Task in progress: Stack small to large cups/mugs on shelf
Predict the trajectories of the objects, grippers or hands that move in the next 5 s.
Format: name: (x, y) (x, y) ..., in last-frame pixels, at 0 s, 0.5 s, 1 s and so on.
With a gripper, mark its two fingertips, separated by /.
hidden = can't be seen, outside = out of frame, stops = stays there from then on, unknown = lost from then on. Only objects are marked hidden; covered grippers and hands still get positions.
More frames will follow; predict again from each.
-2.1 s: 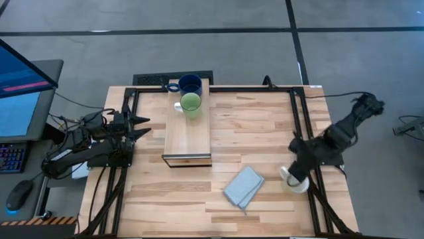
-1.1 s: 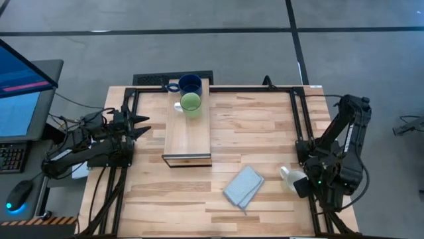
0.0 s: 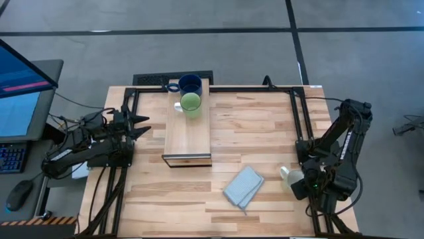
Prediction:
white mug: (294, 181) (294, 181) (294, 181) (292, 183) (290, 188) (279, 183) (266, 175) (246, 175) (228, 181) (217, 183) (206, 185)
robot's right gripper: (300, 185)/(308, 181) (300, 185)/(308, 181) (300, 186)/(307, 183) (302, 184)/(305, 183) (302, 183)/(302, 183) (289, 177)/(289, 177) (276, 168)/(276, 168) (254, 164)/(254, 164) (232, 171)/(232, 171) (215, 170)/(215, 170) (211, 173)/(211, 173)

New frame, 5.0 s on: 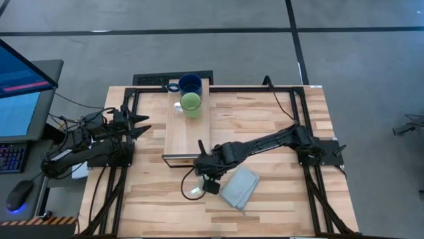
robot's left gripper: (150, 118)/(152, 125) (150, 118)/(152, 125) (150, 118)/(152, 125) (150, 118)/(152, 125) (150, 118)/(152, 125) (150, 118)/(152, 125) (150, 118)/(152, 125) (150, 118)/(152, 125) (149, 115)/(151, 122) (149, 115)/(152, 123) (154, 134)/(150, 143)
robot's right gripper: (211, 173)/(211, 173) (208, 175)/(208, 175) (209, 177)/(209, 177) (208, 178)/(208, 176) (208, 179)/(209, 175) (208, 184)/(211, 174) (215, 176)/(218, 166) (236, 136)/(238, 124) (280, 96)/(287, 84) (281, 111)/(287, 101) (279, 118)/(283, 109)

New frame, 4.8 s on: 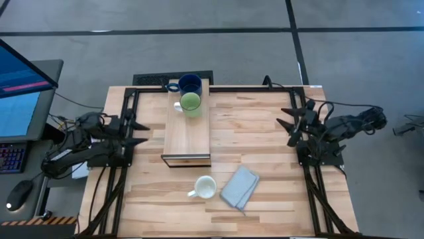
robot's left gripper: (151, 129)/(149, 138) (162, 138)/(158, 147) (182, 150)/(179, 160) (189, 176)/(188, 185) (190, 183)/(192, 191) (194, 188)/(196, 197) (192, 188)/(194, 196) (191, 190)/(194, 198) (191, 189)/(194, 197) (194, 184)/(196, 192) (193, 185)/(196, 193)

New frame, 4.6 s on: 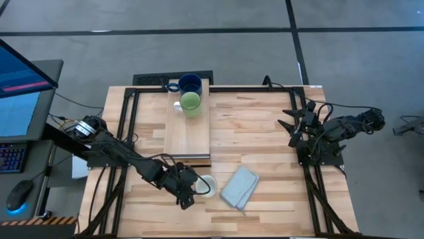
white mug: (205, 187) (205, 187) (205, 187) (204, 181) (203, 179) (200, 177) (196, 167) (190, 138) (187, 123) stops
robot's left gripper: (194, 184)/(196, 192) (193, 185)/(196, 193) (192, 186)/(195, 194) (194, 187)/(195, 188) (195, 184)/(195, 186) (191, 181)/(192, 182) (179, 167)/(179, 169) (178, 139)/(178, 141) (175, 123)/(175, 125) stops

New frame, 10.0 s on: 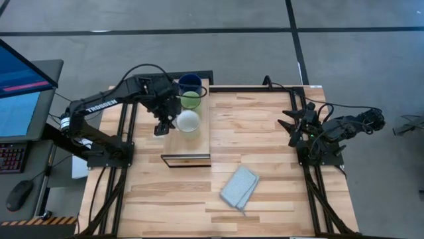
robot's left gripper: (175, 118)/(174, 128) (171, 103)/(172, 113) (166, 87)/(169, 98) (149, 95)/(151, 107) (149, 103)/(152, 114) (145, 100)/(150, 110) (149, 105)/(155, 114) (153, 108)/(158, 116) stops
robot's right gripper: (278, 120)/(283, 112) (278, 120)/(283, 112) (280, 114)/(286, 105) (285, 114)/(290, 104) (283, 104)/(289, 95) (279, 98)/(286, 91) (278, 99)/(284, 91) stops

